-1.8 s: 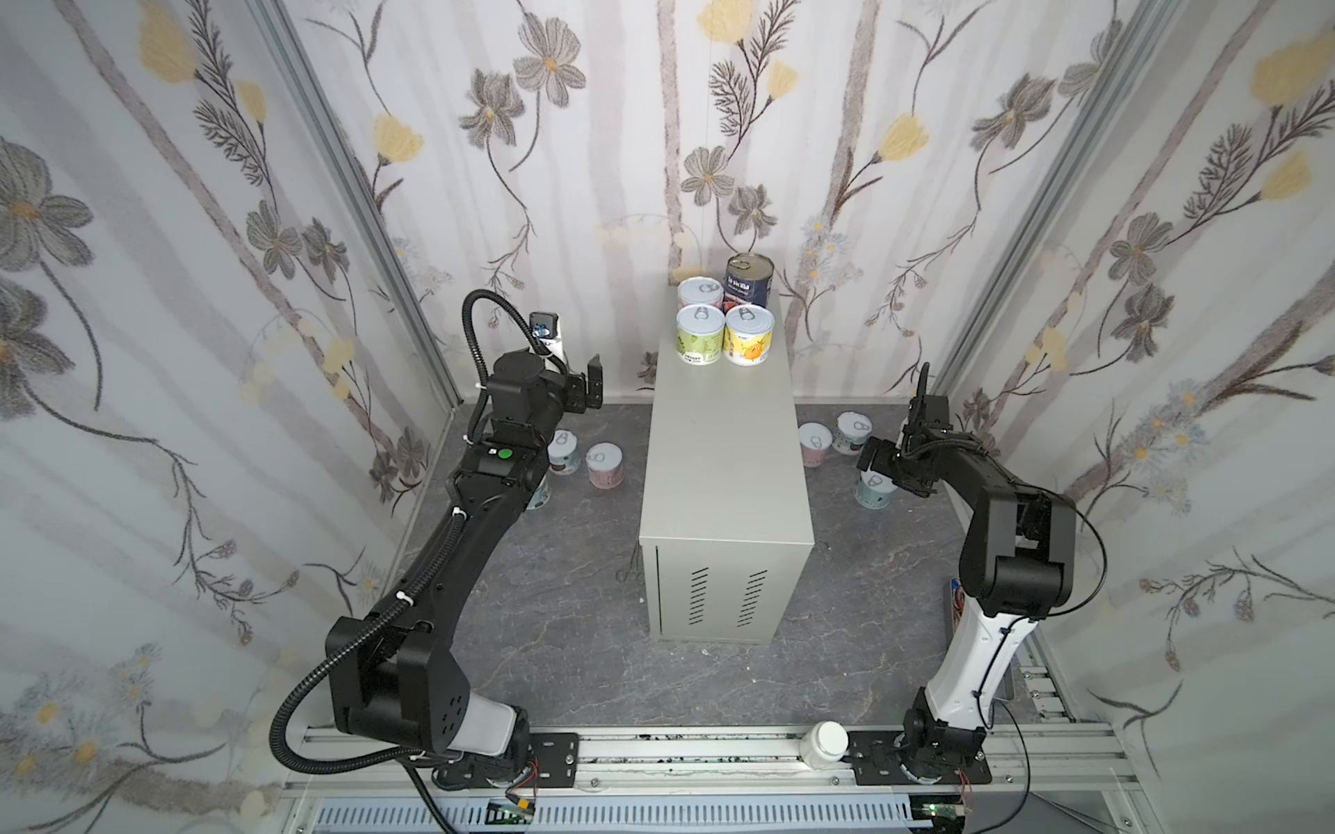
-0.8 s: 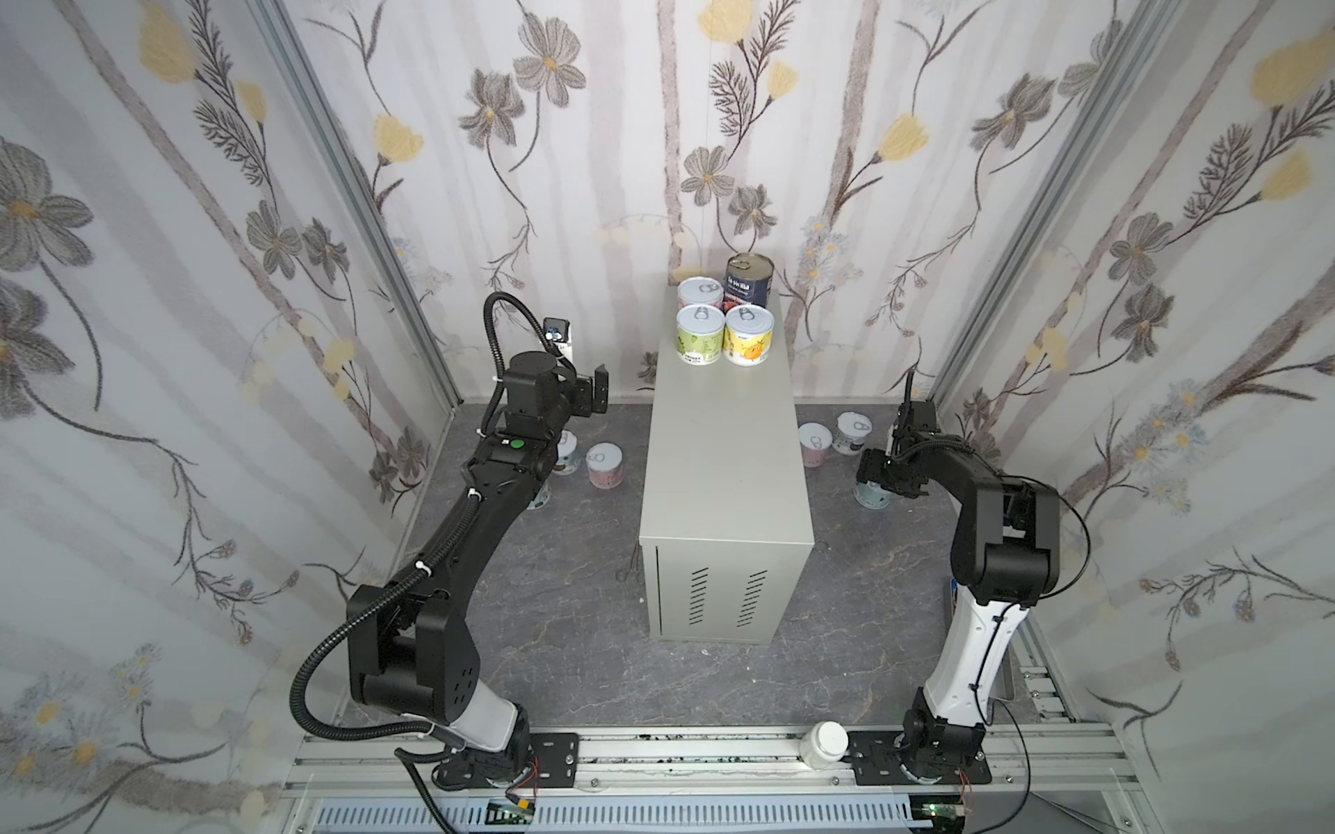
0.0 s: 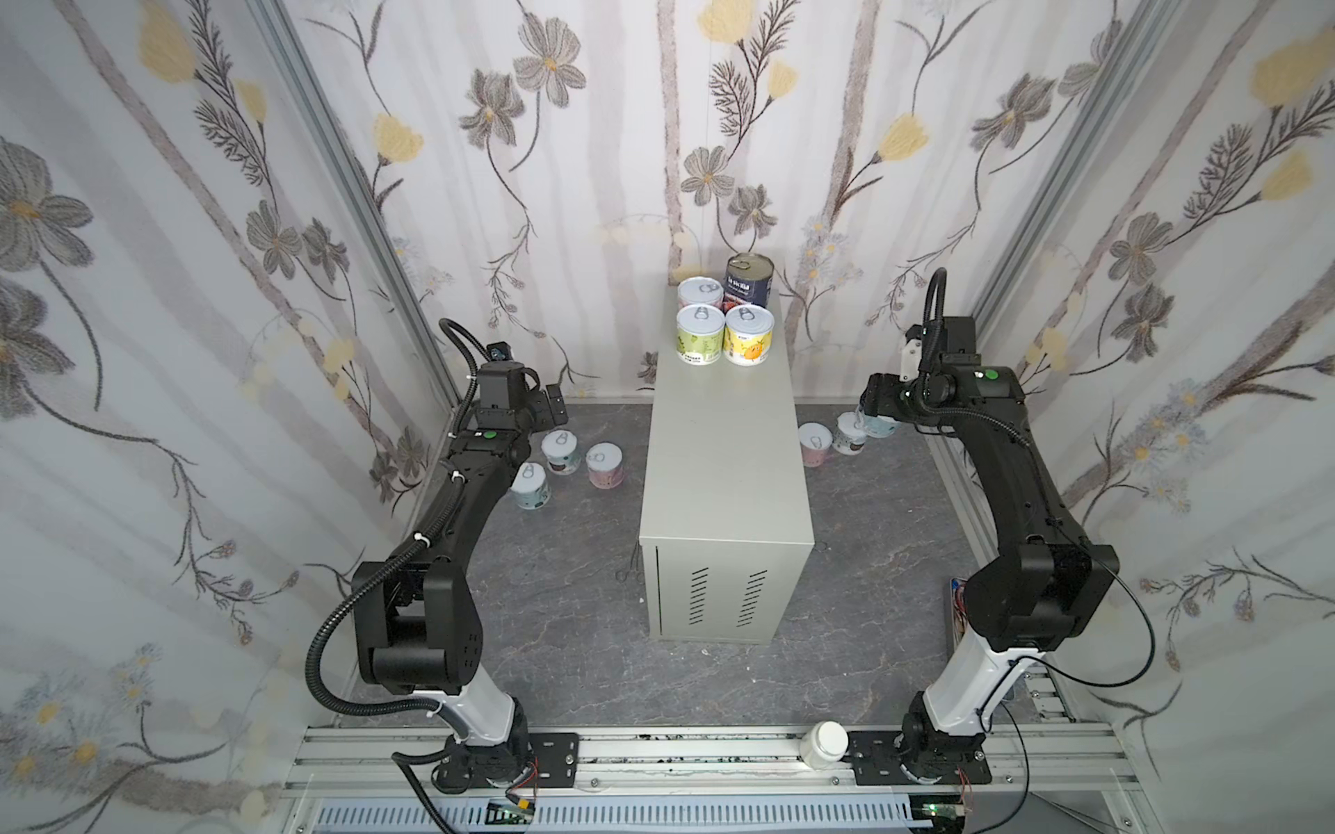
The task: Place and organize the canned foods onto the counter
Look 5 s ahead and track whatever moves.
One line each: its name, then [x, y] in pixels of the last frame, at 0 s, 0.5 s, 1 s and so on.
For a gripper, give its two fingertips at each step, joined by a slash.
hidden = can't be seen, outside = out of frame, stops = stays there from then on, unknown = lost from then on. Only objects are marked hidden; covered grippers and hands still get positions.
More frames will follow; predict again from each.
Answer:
light blue pull-tab can: [878, 415] [861, 371] [818, 379] [776, 390] [772, 388] stops
robot's left gripper: [501, 406]/[554, 395] [506, 415]/[557, 401] [507, 419]/[558, 405] [513, 437]/[563, 423] [513, 439]/[563, 426] [515, 439]/[565, 426] [510, 437]/[562, 424] [511, 442]/[562, 429] stops
robot's right gripper: [865, 399]/[905, 405] [845, 356]/[890, 359] [805, 365]/[848, 363] [757, 388]/[798, 373] [753, 384]/[795, 367] [739, 380]/[779, 363] [732, 383]/[779, 363] [750, 411]/[805, 384] [758, 426]/[806, 404] [751, 411]/[793, 393] [745, 402]/[787, 385]

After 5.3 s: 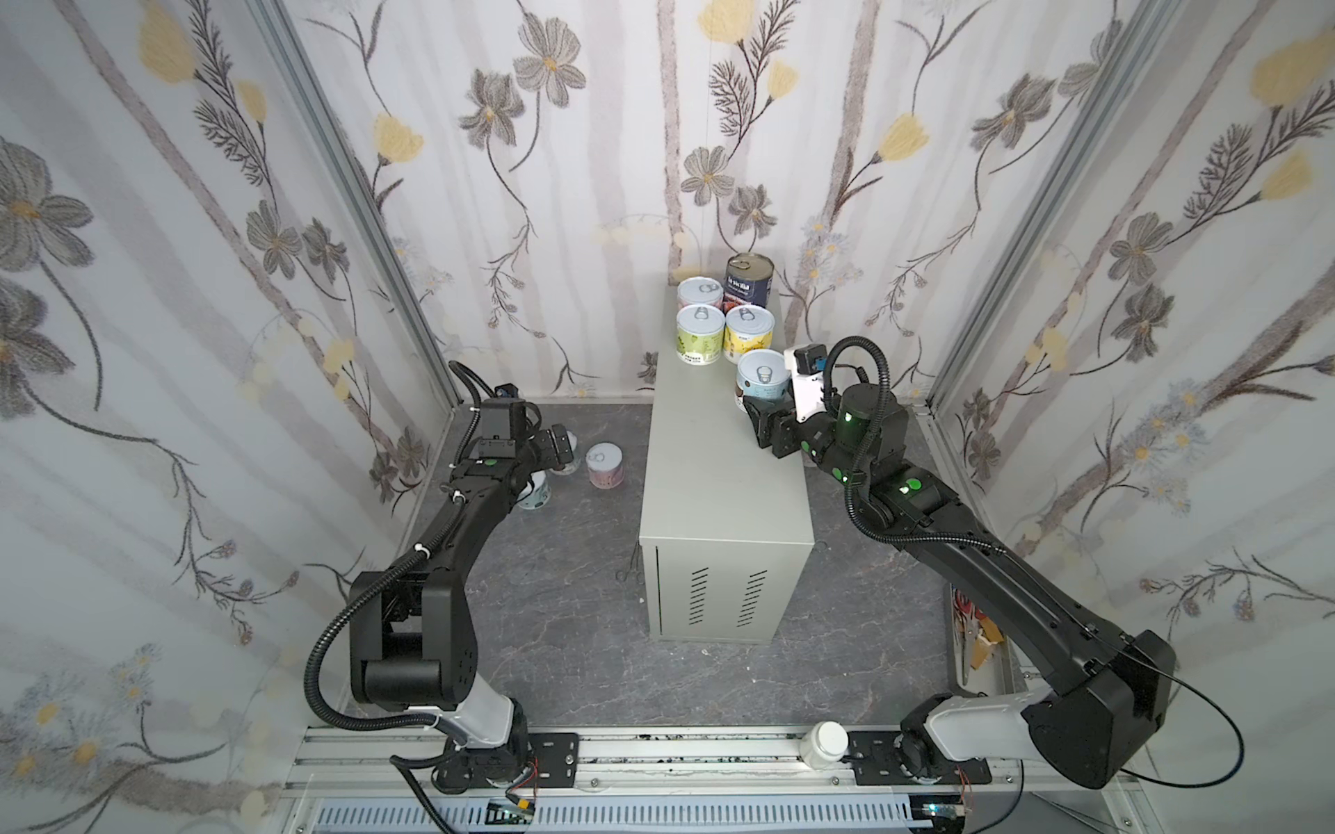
robot's right gripper: [746, 399]/[785, 383] [747, 396]/[785, 381] [746, 390]/[782, 376] [742, 388]/[778, 373] [741, 387]/[777, 372] [741, 386]/[777, 371] [741, 385]/[778, 371] [739, 384]/[776, 369] [736, 387]/[784, 369] [746, 399]/[801, 378] [768, 392]/[823, 370]

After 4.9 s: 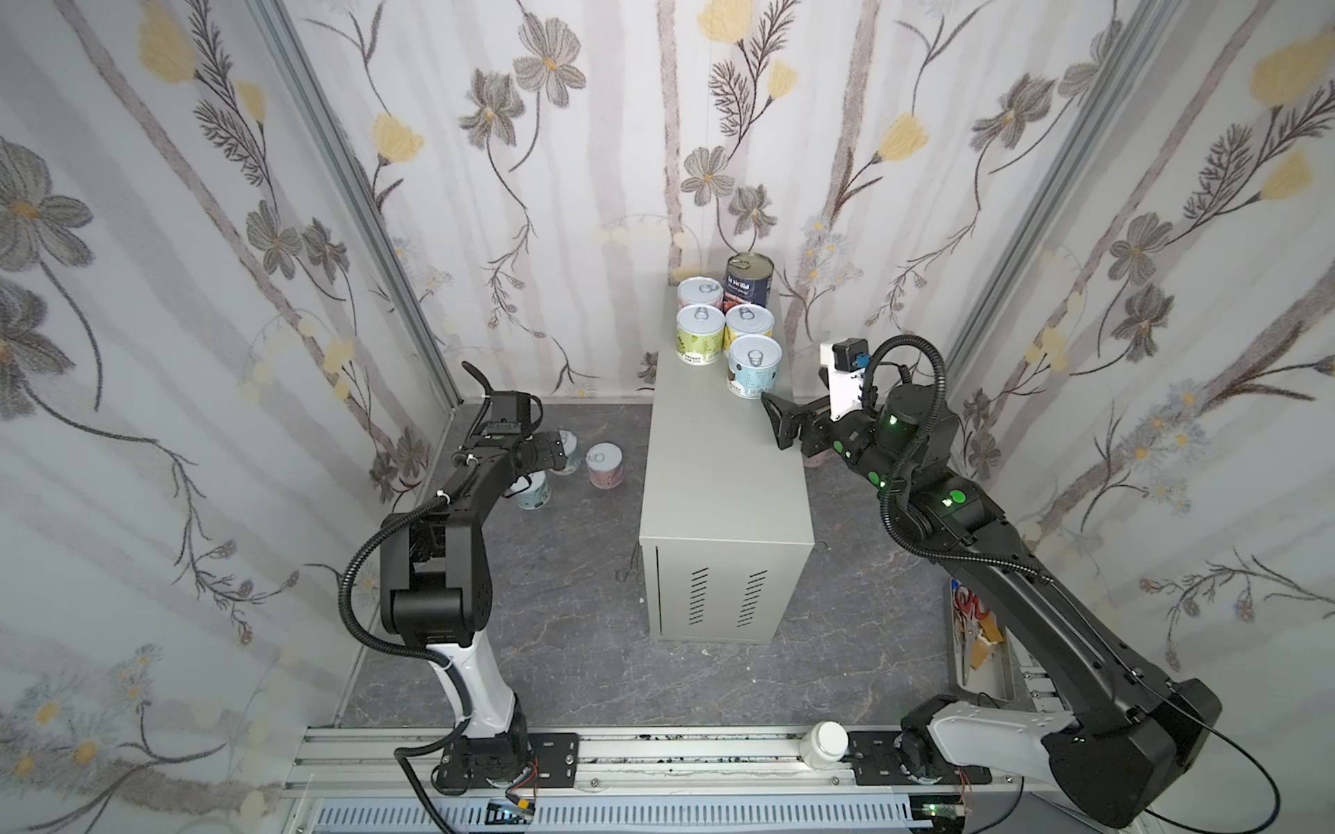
light blue pull-tab can: [530, 486] [530, 486] [530, 486] [530, 486] hidden hidden hidden hidden hidden [563, 365] [614, 353]
robot's left gripper: [507, 463]/[555, 451] [507, 481]/[554, 471] [508, 494]/[553, 484] [510, 501]/[551, 490] [508, 504]/[547, 493] [511, 494]/[547, 485] [514, 492]/[547, 483] [507, 473]/[542, 465] [519, 407]/[559, 402] [546, 363]/[591, 362] [599, 352]/[644, 360]
robot's right gripper: [764, 394]/[820, 372] [774, 391]/[829, 370] [775, 391]/[829, 371] [772, 392]/[823, 372] [770, 392]/[821, 371] [770, 392]/[820, 372] [775, 392]/[827, 372] [785, 391]/[838, 370] [791, 384]/[845, 363] [801, 389]/[857, 366] [819, 404]/[877, 381]

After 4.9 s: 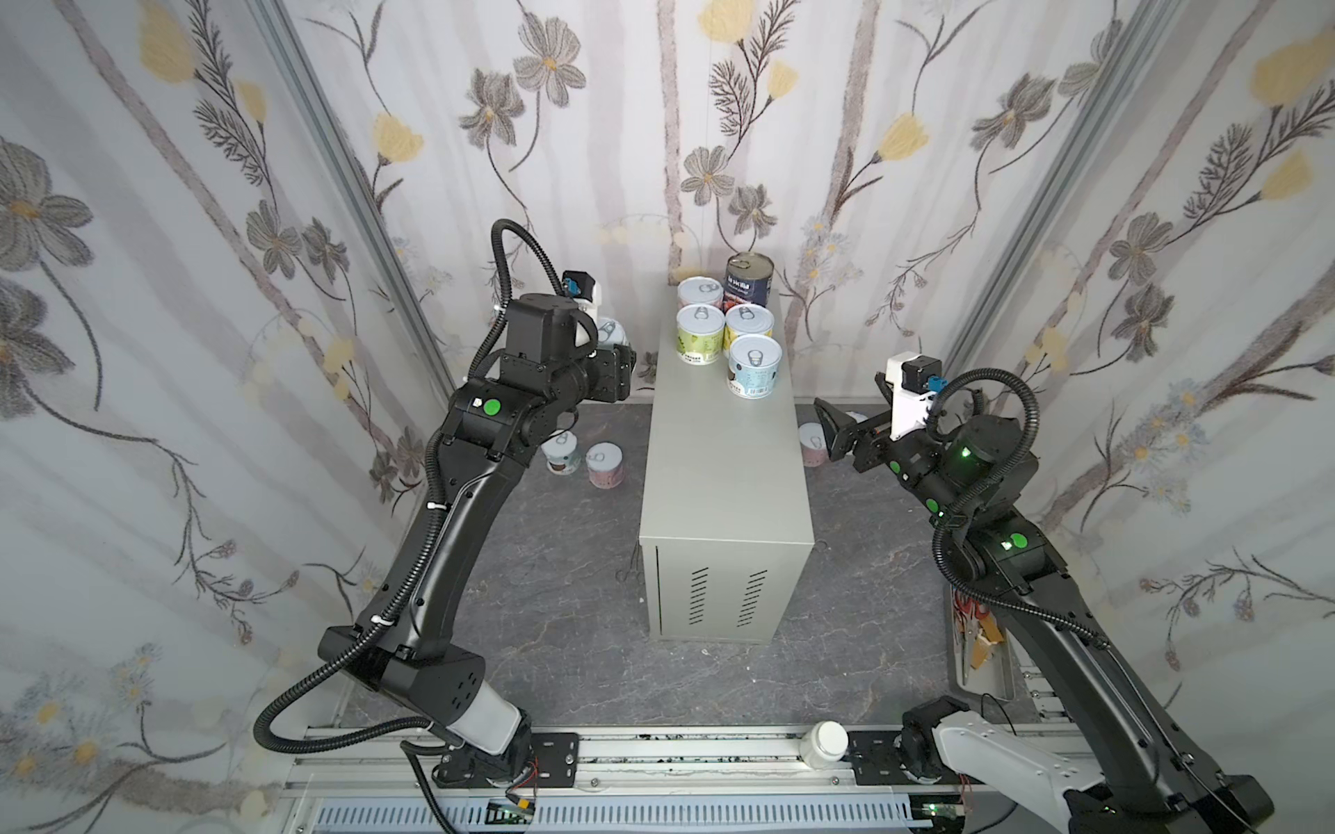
light blue pull-tab can: [603, 348] [660, 372] [684, 371] stops
robot's left gripper: [588, 352]/[633, 358] [648, 374]/[689, 388] [668, 372]/[708, 387] [673, 367]/[713, 382] [673, 368]/[718, 385] [659, 359]/[712, 380] [615, 396]/[667, 422] [614, 385]/[660, 410] [634, 374]/[674, 400] [650, 365]/[686, 392] [658, 363]/[690, 388]
robot's right gripper: [817, 401]/[875, 378] [821, 409]/[881, 385] [822, 418]/[881, 395] [822, 421]/[881, 398] [829, 423]/[890, 401] [822, 426]/[879, 403] [793, 423]/[842, 393] [769, 414]/[818, 388] [759, 407]/[810, 382] stops

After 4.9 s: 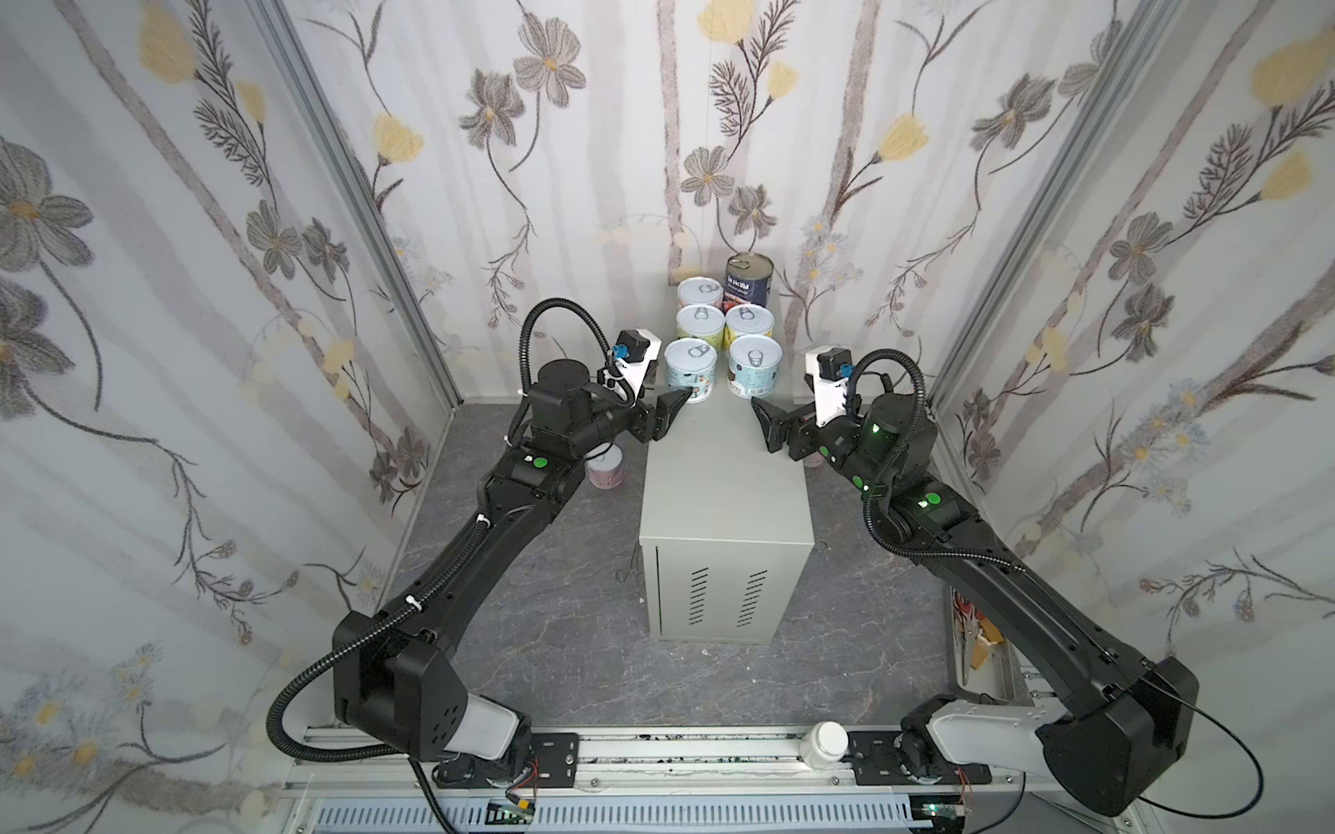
robot's right gripper: [753, 400]/[804, 377] [750, 397]/[802, 374] [747, 395]/[798, 372] [746, 395]/[797, 371] [746, 395]/[796, 372] [744, 396]/[792, 373] [740, 394]/[785, 371] [738, 391]/[781, 369] stops

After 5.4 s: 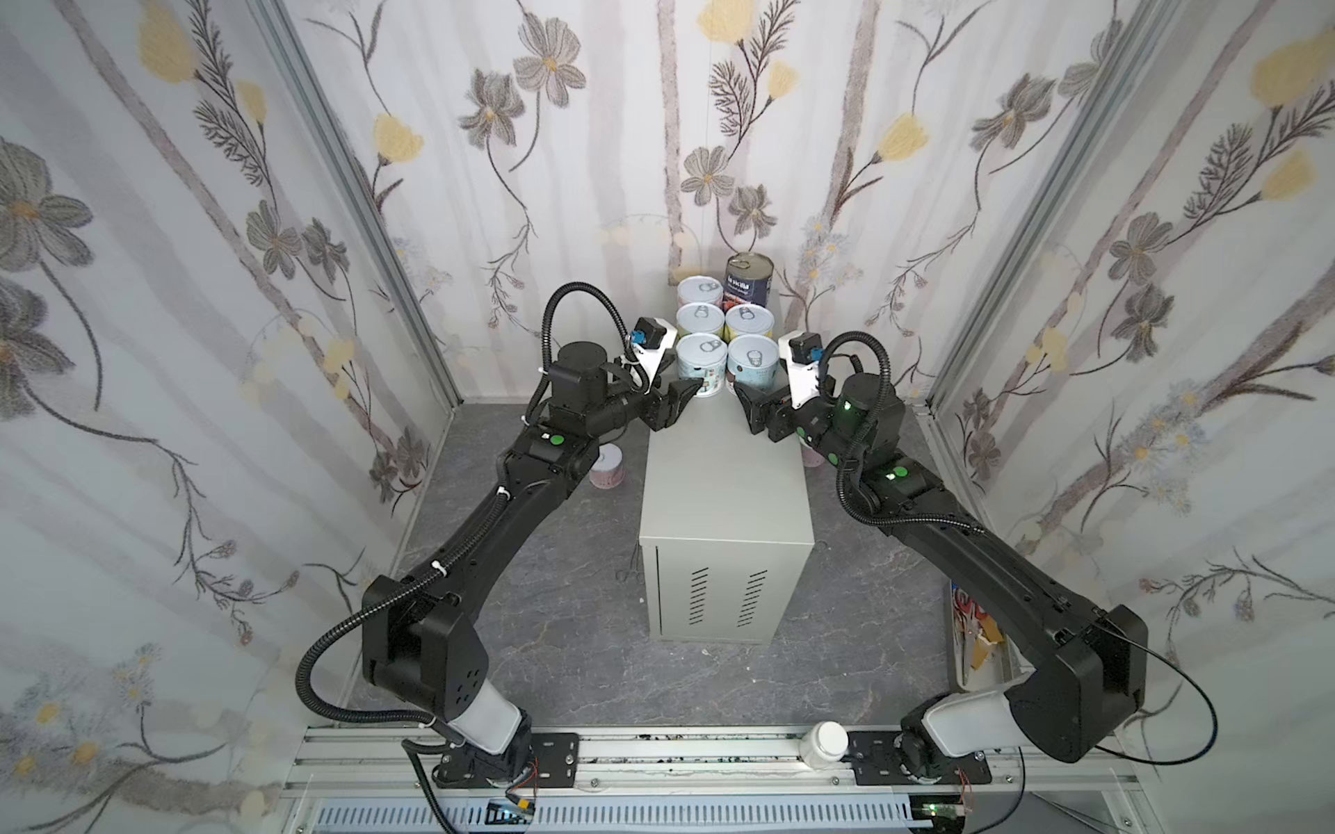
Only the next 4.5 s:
robot's left gripper: [674, 358]/[701, 380] [663, 359]/[696, 385] [646, 353]/[686, 382] [610, 336]/[663, 366] [572, 332]/[633, 353] [549, 341]/[611, 357] [542, 352]/[599, 364] [545, 345]/[601, 356] stops
robot's right gripper: [735, 384]/[780, 361] [739, 384]/[786, 359] [763, 385]/[817, 359] [853, 368]/[918, 361] [881, 375]/[936, 388] [861, 386]/[908, 402] [841, 394]/[883, 409] [834, 407]/[875, 422] [837, 418]/[875, 432] [843, 419]/[872, 431]

